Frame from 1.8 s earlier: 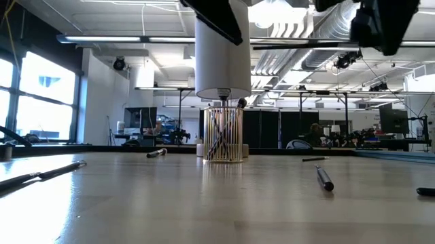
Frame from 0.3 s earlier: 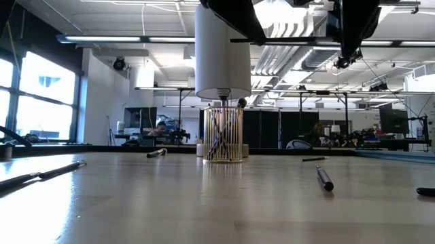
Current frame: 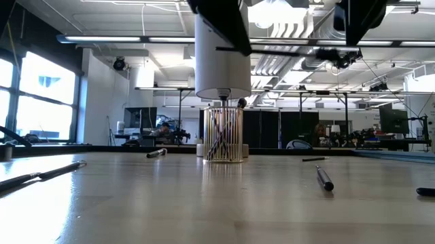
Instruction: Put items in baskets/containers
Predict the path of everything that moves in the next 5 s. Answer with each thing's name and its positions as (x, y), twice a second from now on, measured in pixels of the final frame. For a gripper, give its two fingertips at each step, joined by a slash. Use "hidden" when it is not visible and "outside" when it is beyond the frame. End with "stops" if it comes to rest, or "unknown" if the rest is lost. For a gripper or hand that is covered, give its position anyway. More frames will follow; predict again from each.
long black makeup brush: (278, 52) (224, 60) hidden hidden hidden (254, 23) (231, 61) (217, 103) (222, 115) (226, 124) (226, 124)
robot's left gripper: (248, 56)/(248, 56) (223, 61)/(223, 61) outside outside outside outside (132, 53)/(132, 43) (121, 60)/(120, 50) (119, 61)/(117, 51) (118, 61)/(117, 51) (136, 86)/(140, 75)
robot's right gripper: (357, 25)/(354, 42) (378, 19)/(379, 41) outside outside outside (258, 13)/(258, 14) (223, 44)/(223, 44) (210, 89)/(214, 90) (225, 60)/(231, 64) (300, 62)/(302, 64) (355, 123)/(355, 123)

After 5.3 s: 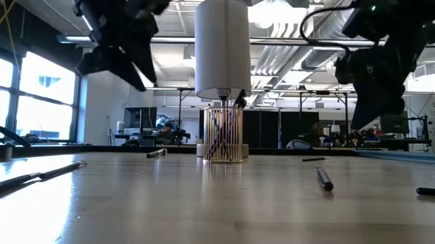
slim black makeup brush: (63, 169) (63, 169) (62, 169) (62, 169) (115, 126) (209, 54) (230, 69) (229, 113) (226, 124) (224, 130) (224, 131)
robot's left gripper: (146, 90)/(155, 83) (93, 132)/(108, 130) (80, 158)/(97, 156) (75, 172)/(86, 171) (139, 127)/(139, 127) (219, 20)/(219, 20) (239, 63)/(239, 63) (244, 84)/(244, 84) (233, 85)/(243, 82) (189, 59)/(197, 56) (164, 88)/(164, 88)
robot's right gripper: (353, 128)/(353, 128) (337, 126)/(337, 126) (338, 126)/(338, 126) (338, 126)/(338, 126) (337, 125)/(337, 125) (329, 120)/(329, 120) (331, 119)/(331, 119) (331, 119)/(331, 119) (330, 118)/(330, 118) (322, 120)/(322, 120) (296, 96)/(296, 96)

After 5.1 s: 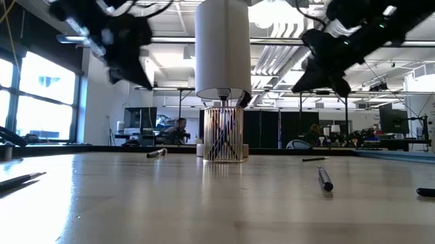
slim black makeup brush: (315, 159) (315, 159) (315, 159) (316, 159) (322, 159) (329, 153) (318, 128) (335, 115) (277, 105) (220, 96) (222, 130)
robot's left gripper: (155, 88)/(155, 88) (134, 74)/(134, 74) (131, 75)/(131, 75) (124, 73)/(124, 73) (121, 73)/(121, 73) (128, 64)/(128, 64) (131, 77)/(131, 77) (146, 81)/(146, 81) (155, 88)/(155, 88) stops
robot's right gripper: (292, 90)/(292, 91) (322, 116)/(324, 116) (325, 148)/(333, 147) (328, 158)/(337, 157) (323, 164)/(323, 164) (303, 155)/(303, 155) (303, 122)/(303, 122) (307, 100)/(307, 100) (250, 19)/(250, 19) (213, 64)/(213, 64) (224, 67)/(225, 68)

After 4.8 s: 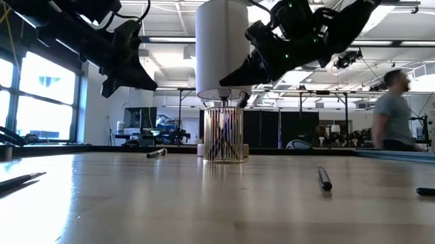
thick powder brush: (157, 153) (157, 153) (157, 153) (157, 153) (156, 153) (154, 140) (167, 97) (203, 55) (224, 76) (226, 101) (224, 124)
robot's left gripper: (157, 87)/(157, 87) (151, 90)/(156, 86) (148, 118)/(157, 115) (156, 143)/(165, 141) (157, 157)/(165, 156) (150, 154)/(150, 154) (168, 81)/(168, 81) (219, 23)/(219, 23) (233, 54)/(233, 54) (238, 72)/(240, 72) (238, 80)/(241, 79)
robot's right gripper: (220, 81)/(220, 81) (243, 54)/(245, 57) (258, 59)/(261, 62) (262, 65)/(265, 68) (263, 65)/(266, 69) (269, 71)/(271, 75) (300, 104)/(300, 107) (301, 88)/(299, 97) (307, 83)/(304, 93) (305, 84)/(302, 94) (301, 87)/(299, 96)

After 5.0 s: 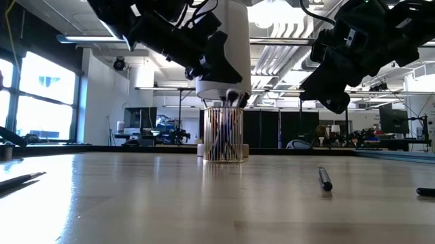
black brush with silver ferrule: (324, 178) (324, 178) (324, 178) (323, 178) (324, 178) (324, 178) (322, 177) (316, 174) (285, 140) (240, 64) (223, 85)
robot's left gripper: (238, 80)/(241, 79) (223, 49)/(231, 45) (203, 50)/(204, 49) (143, 69)/(143, 68) (95, 56)/(95, 56) (90, 54)/(90, 54) (87, 58)/(87, 58) (86, 60)/(86, 60) (91, 61)/(91, 61) (106, 59)/(106, 59) (112, 53)/(112, 53)
robot's right gripper: (301, 87)/(299, 96) (300, 87)/(298, 96) (296, 85)/(295, 94) (282, 63)/(282, 64) (290, 75)/(290, 75) (315, 127)/(324, 127) (318, 173)/(335, 174) (322, 176)/(324, 176) (284, 133)/(284, 133) (232, 30)/(232, 30) (214, 66)/(214, 66)

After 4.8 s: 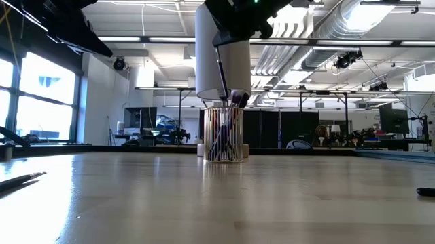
black brush with silver ferrule: (222, 72) (224, 104) (224, 124) (223, 129) stops
pointed black makeup brush: (15, 182) (15, 182) (15, 182) (15, 182) (15, 182) (15, 182) (15, 182) (15, 182) (15, 182) (12, 182) (9, 191)
robot's left gripper: (112, 53)/(112, 53) (112, 53)/(112, 53) (116, 52)/(114, 48) (122, 60)/(123, 52) (109, 101)/(122, 95) (53, 131)/(78, 124) (20, 176)/(54, 169) (8, 179)/(46, 172) (3, 178)/(42, 171) (12, 184)/(49, 178) (28, 192)/(32, 191)
robot's right gripper: (215, 42)/(215, 42) (218, 82)/(218, 82) (224, 69)/(228, 70) (297, 110)/(298, 110) (354, 115)/(354, 115) (369, 106)/(369, 106) (372, 105)/(372, 105) (371, 104)/(371, 104) (370, 104)/(370, 104) stops

